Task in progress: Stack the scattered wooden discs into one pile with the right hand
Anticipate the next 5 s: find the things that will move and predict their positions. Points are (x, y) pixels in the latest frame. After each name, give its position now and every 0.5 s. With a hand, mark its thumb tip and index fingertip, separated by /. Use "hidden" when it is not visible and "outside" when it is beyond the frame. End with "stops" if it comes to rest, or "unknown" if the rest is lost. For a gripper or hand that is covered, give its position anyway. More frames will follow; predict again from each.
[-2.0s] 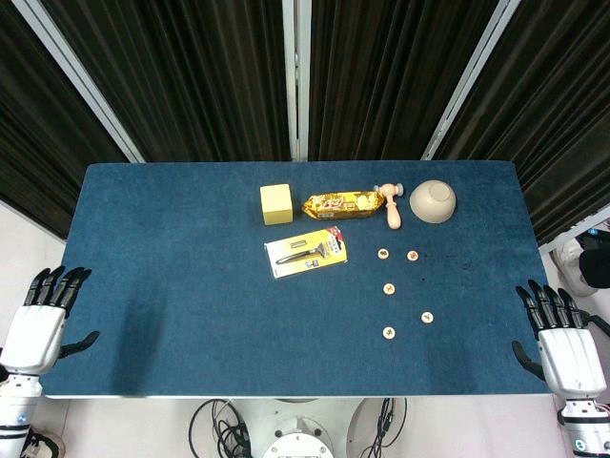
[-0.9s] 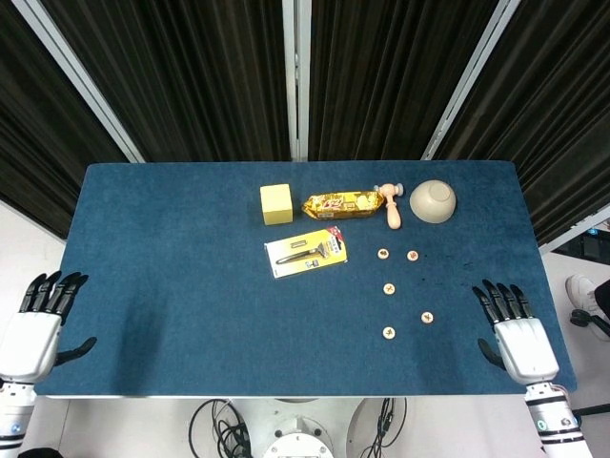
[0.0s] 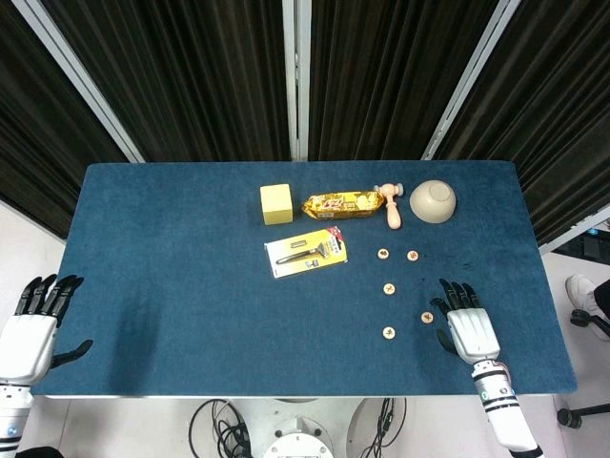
round wooden disc: (427, 318) (427, 318) (427, 319) (416, 320) (395, 332) stops
right robot hand: (438, 330)/(431, 302) (430, 327)/(424, 304) (428, 324)/(425, 309) (417, 326)/(413, 312) (396, 339)/(391, 323) (394, 339)/(388, 323) (394, 338)/(388, 322) (398, 339)/(391, 322) (399, 340)/(391, 322) (399, 338)/(391, 319) (398, 335)/(390, 317)

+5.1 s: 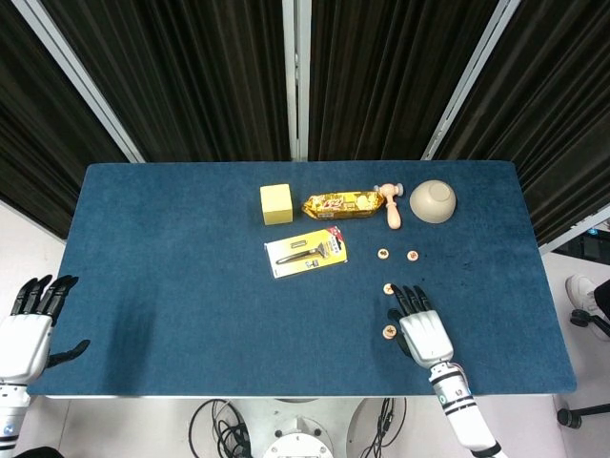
right robot hand: (397, 335)/(390, 317) (398, 339)/(390, 322) (398, 339)/(391, 322) (394, 340)/(385, 321) (394, 338)/(385, 318) (396, 339)/(387, 320) (396, 342)/(387, 323) (396, 341)/(388, 323) (396, 334)/(388, 314) (402, 308)/(393, 281) (394, 299)/(386, 276)

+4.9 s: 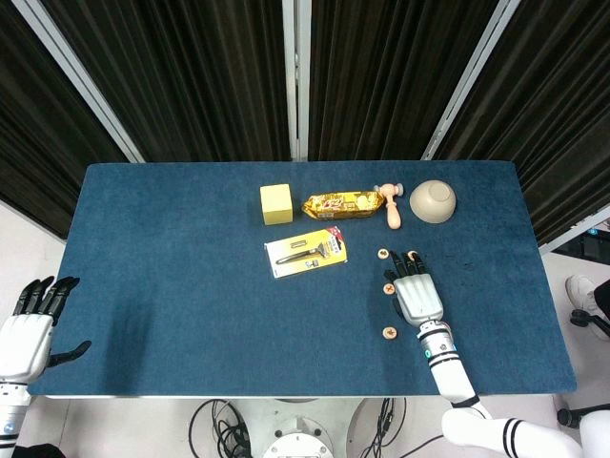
round wooden disc: (389, 289) (389, 289) (389, 290) (392, 296) (396, 315) (393, 330) stops
right robot hand: (395, 300)/(386, 275) (391, 297)/(385, 280) (391, 297)/(386, 280) (394, 302)/(389, 286) (399, 323)/(392, 306) (396, 337)/(387, 321) (396, 339)/(387, 323) (396, 339)/(386, 323) (395, 340)/(385, 322) (401, 313)/(390, 289) (400, 279)/(391, 244)

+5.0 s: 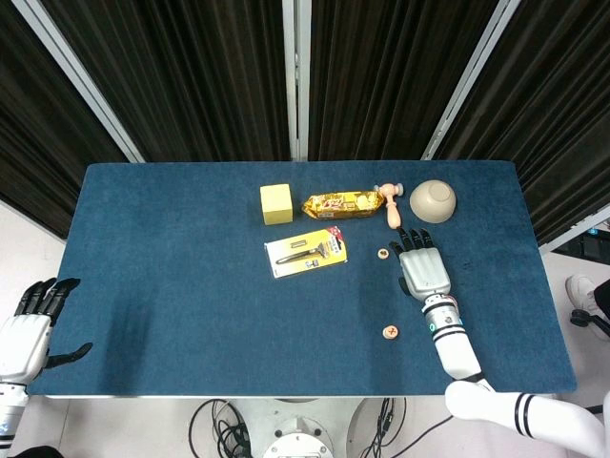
round wooden disc: (383, 254) (383, 254) (383, 254) (384, 257) (385, 261) (387, 272) (400, 313) (401, 329) (395, 331) stops
right robot hand: (400, 279)/(391, 244) (390, 270)/(387, 237) (384, 268)/(381, 246) (385, 266)/(383, 248) (385, 268)/(384, 251) (389, 280)/(386, 263) (403, 320)/(397, 304) (404, 336)/(396, 319) (398, 338)/(391, 320) stops

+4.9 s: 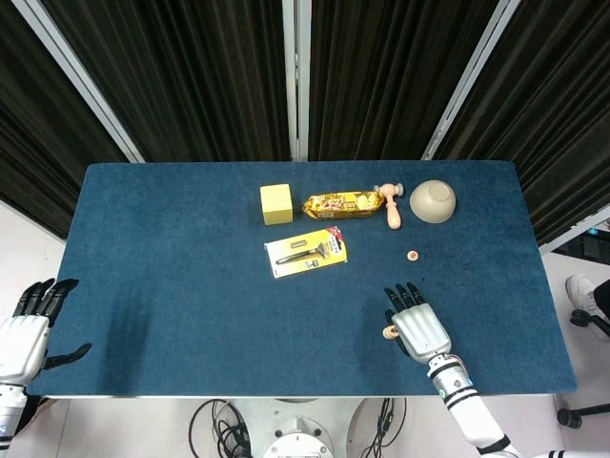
right robot hand: (397, 337)/(389, 321) (396, 338)/(388, 321) (396, 338)/(386, 320) (399, 333)/(387, 308) (430, 299)/(420, 253) (422, 281)/(419, 238) (417, 273)/(417, 238) (413, 268)/(413, 243) (414, 267)/(413, 247) stops

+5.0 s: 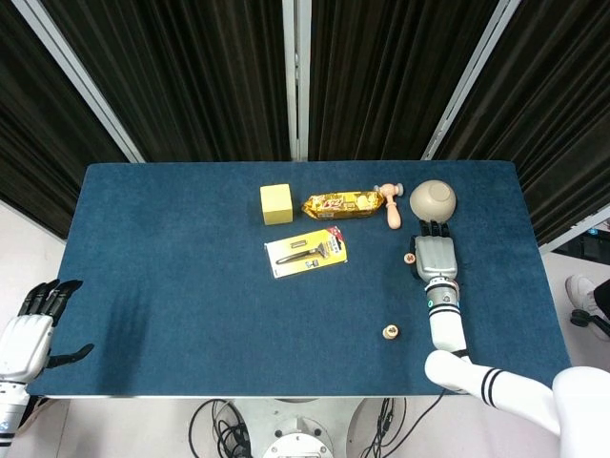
round wooden disc: (410, 259) (404, 275) (401, 300) (395, 320) (395, 328) stops
right robot hand: (413, 265)/(412, 249) (407, 283)/(405, 267) (405, 306)/(401, 291) (401, 326)/(395, 310) (400, 334)/(393, 318) (400, 335)/(393, 319) (400, 336)/(392, 319) (403, 337)/(391, 313) (406, 343)/(387, 311) (403, 344)/(385, 314) (399, 342)/(386, 318)

